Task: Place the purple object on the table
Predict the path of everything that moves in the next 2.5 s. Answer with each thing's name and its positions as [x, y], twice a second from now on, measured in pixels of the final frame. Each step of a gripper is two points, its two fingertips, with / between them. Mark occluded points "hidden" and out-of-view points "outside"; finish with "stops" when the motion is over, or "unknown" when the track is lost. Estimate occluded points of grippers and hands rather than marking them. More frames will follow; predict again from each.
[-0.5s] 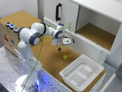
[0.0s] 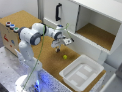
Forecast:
gripper: [59, 47]/[58, 48] [59, 48]/[57, 49] [59, 46]/[55, 48] [62, 43]/[56, 45] [64, 44]/[57, 45] [65, 48]/[59, 46]

